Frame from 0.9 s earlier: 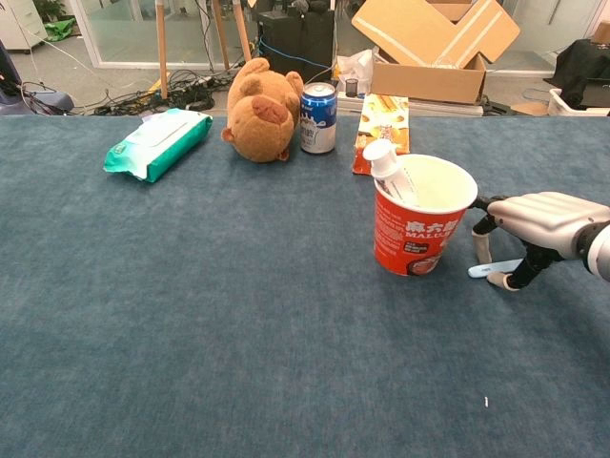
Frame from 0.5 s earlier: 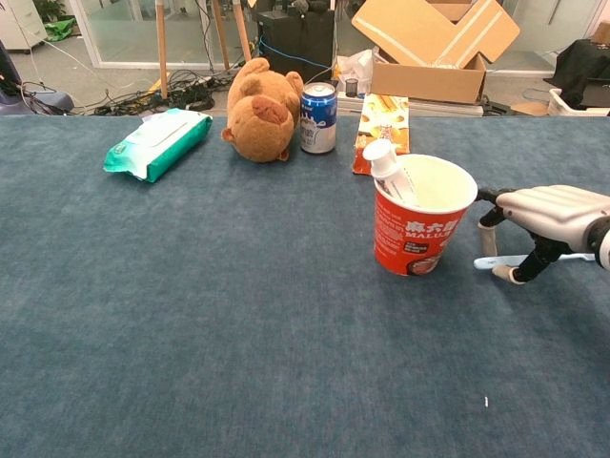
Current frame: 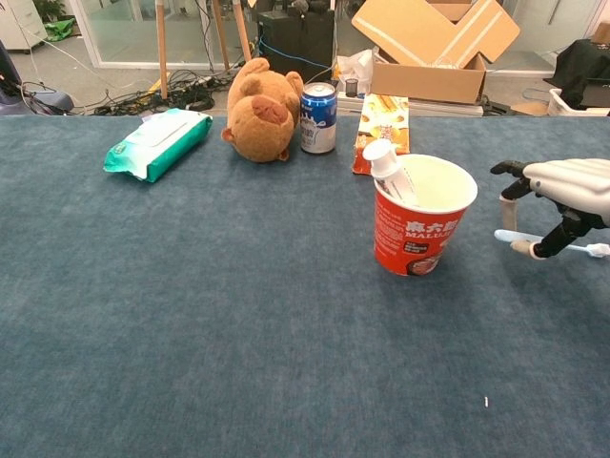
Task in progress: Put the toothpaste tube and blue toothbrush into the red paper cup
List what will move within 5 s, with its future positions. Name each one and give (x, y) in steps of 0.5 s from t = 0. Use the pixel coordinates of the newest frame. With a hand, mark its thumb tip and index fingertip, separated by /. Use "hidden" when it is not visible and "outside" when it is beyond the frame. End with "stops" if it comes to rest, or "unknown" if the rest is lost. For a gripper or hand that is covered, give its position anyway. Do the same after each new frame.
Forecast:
blue toothbrush: (552, 243) (556, 221) (554, 216) (557, 214) (555, 208) (547, 181) (527, 108) (479, 64) (447, 102) (443, 157) (419, 221)
five-fingered robot hand: (513, 245)/(510, 230) (526, 208)/(523, 188) (530, 199)/(528, 179) (530, 192)/(531, 177) (529, 183)/(532, 173) (528, 152)/(531, 144) (514, 74)/(517, 65) (468, 26)/(472, 16) (435, 65)/(437, 55) (437, 112)/(429, 102) (447, 125)/(417, 68)

